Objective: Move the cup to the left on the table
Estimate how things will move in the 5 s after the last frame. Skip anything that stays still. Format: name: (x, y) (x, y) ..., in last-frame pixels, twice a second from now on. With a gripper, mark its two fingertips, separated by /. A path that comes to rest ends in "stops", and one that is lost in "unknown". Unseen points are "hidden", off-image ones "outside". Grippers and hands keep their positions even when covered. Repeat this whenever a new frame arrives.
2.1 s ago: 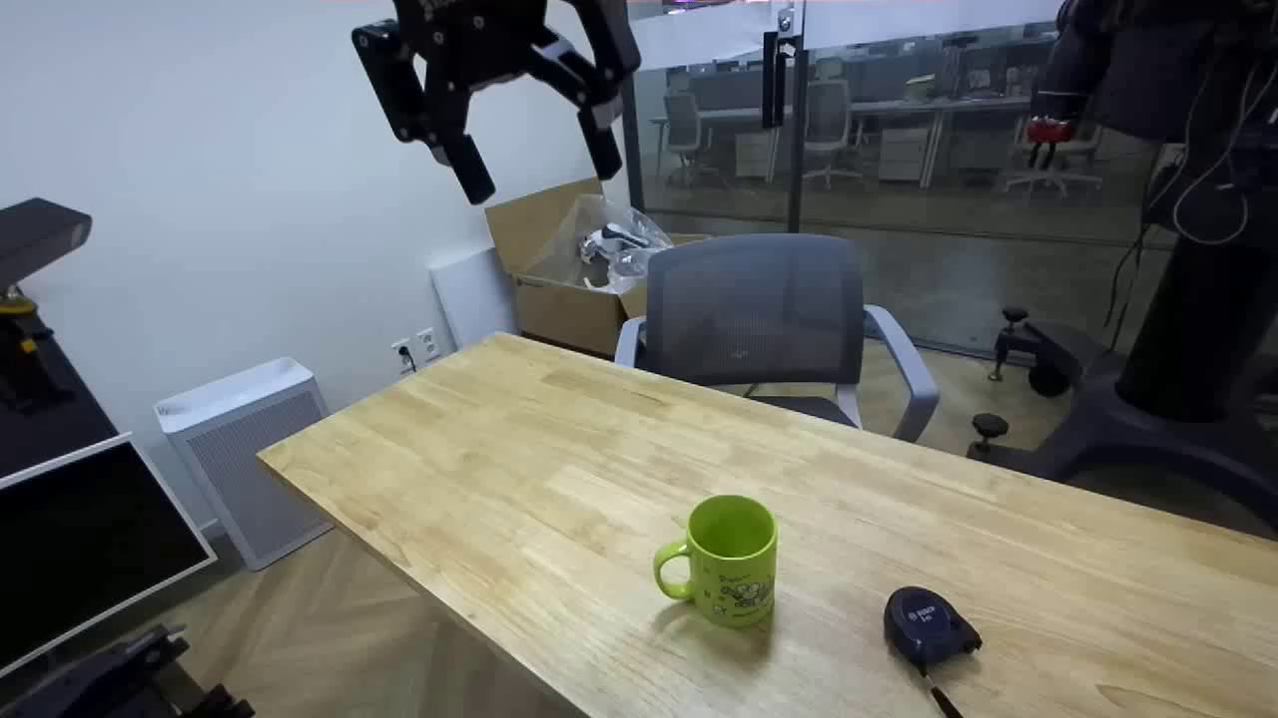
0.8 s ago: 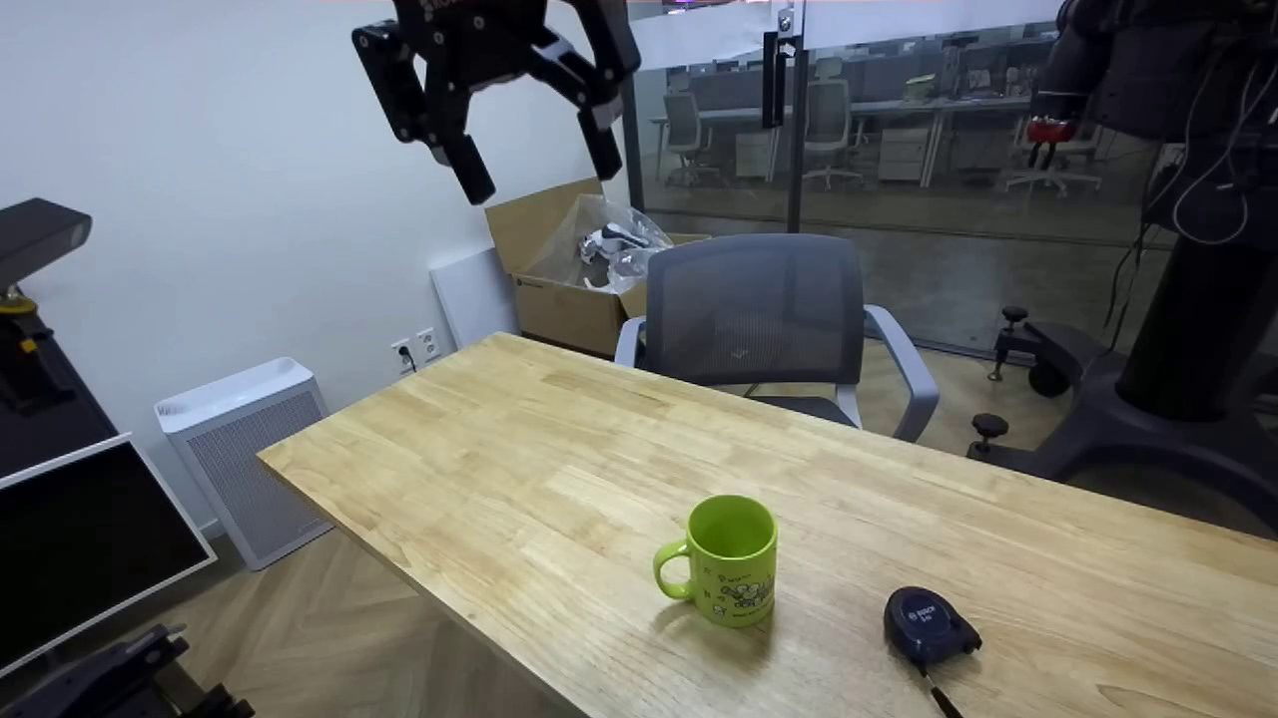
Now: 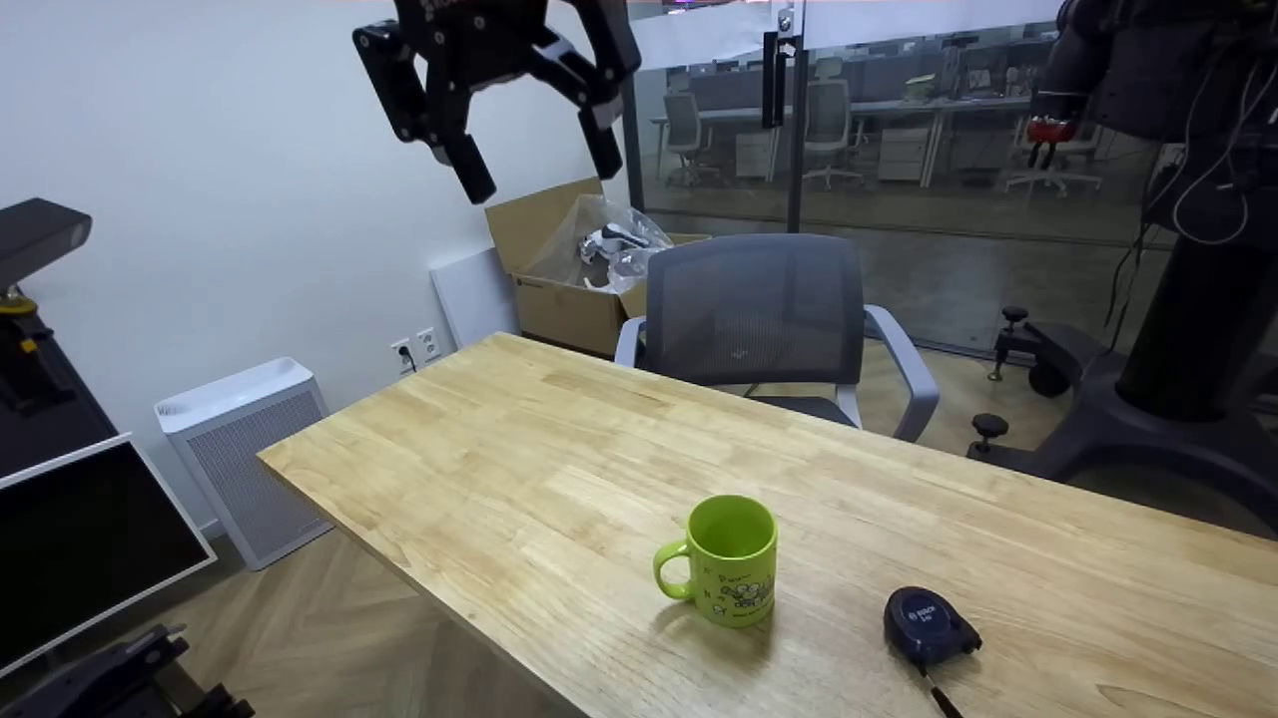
gripper: (610, 169)/(492, 193) (596, 181)/(483, 182) (648, 254)/(540, 246) (708, 344)/(601, 336) (723, 370)/(620, 364) (733, 414)/(633, 406) (733, 413)/(633, 405) (732, 434)/(631, 424) (741, 500)/(642, 483) (770, 516)/(677, 493) (779, 504)/(691, 485)

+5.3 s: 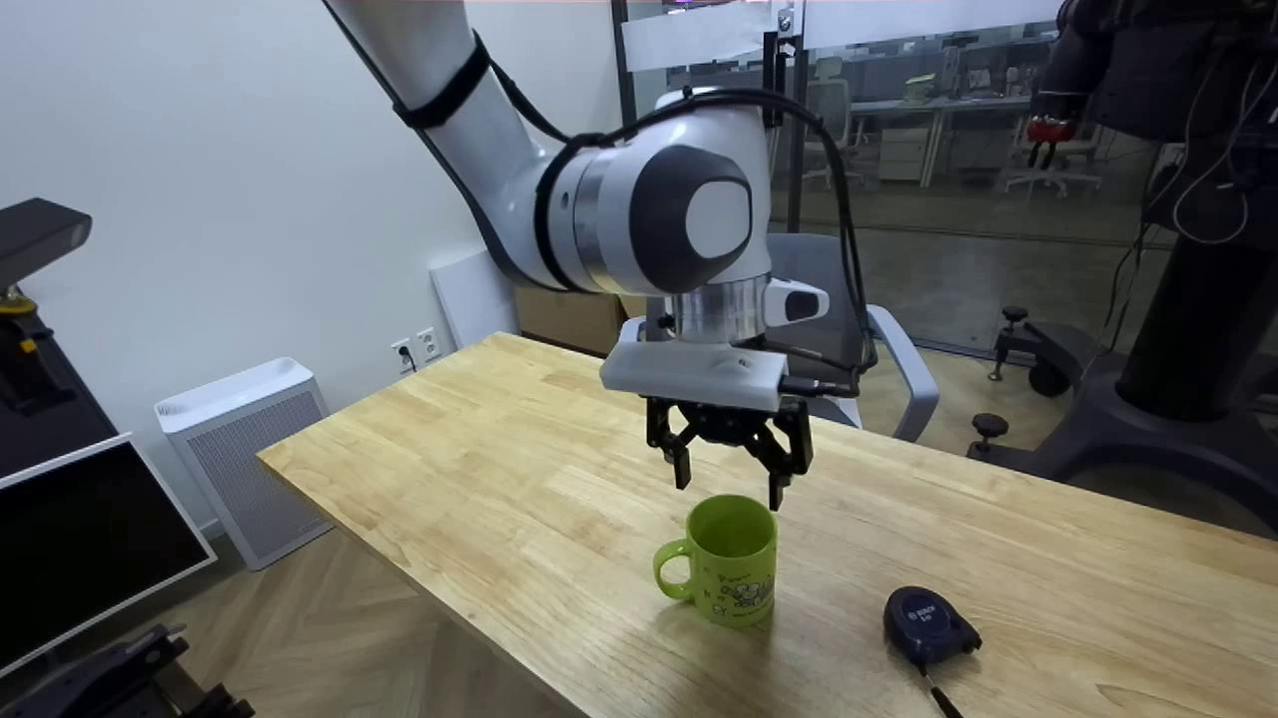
green mug: (723, 562) (723, 562) (723, 562) (723, 562) (723, 562) (723, 562) (723, 562) (723, 562) (729, 558) (745, 515) (753, 479)
gripper: (772, 503)/(688, 485) (732, 492)/(654, 478) (734, 498)/(657, 481) (735, 510)/(660, 490) (726, 522)/(652, 499) (730, 520)/(657, 497) (734, 523)/(665, 501) (717, 531)/(685, 520) (704, 532)/(696, 529) (718, 495)/(710, 493) (730, 450)/(722, 448)

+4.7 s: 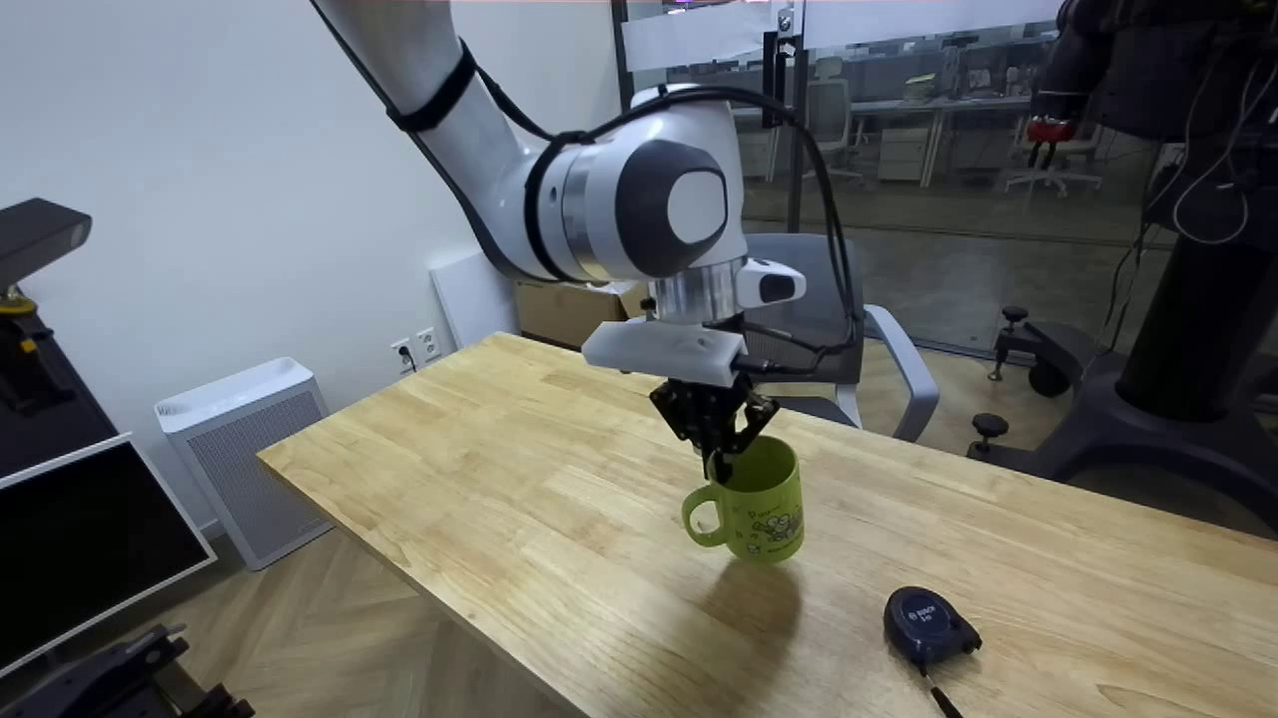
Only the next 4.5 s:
green mug: (751, 501) (755, 469) (702, 455) (659, 450) (641, 454) (635, 462) (629, 471) stops
gripper: (723, 478)/(715, 476) (728, 445)/(720, 443) (678, 435)/(670, 434) (633, 429)/(626, 428) (609, 432)/(602, 430) (600, 441)/(594, 439) (608, 453)/(601, 451) (623, 451)/(605, 447) (651, 445)/(600, 437) (651, 393)/(589, 387)

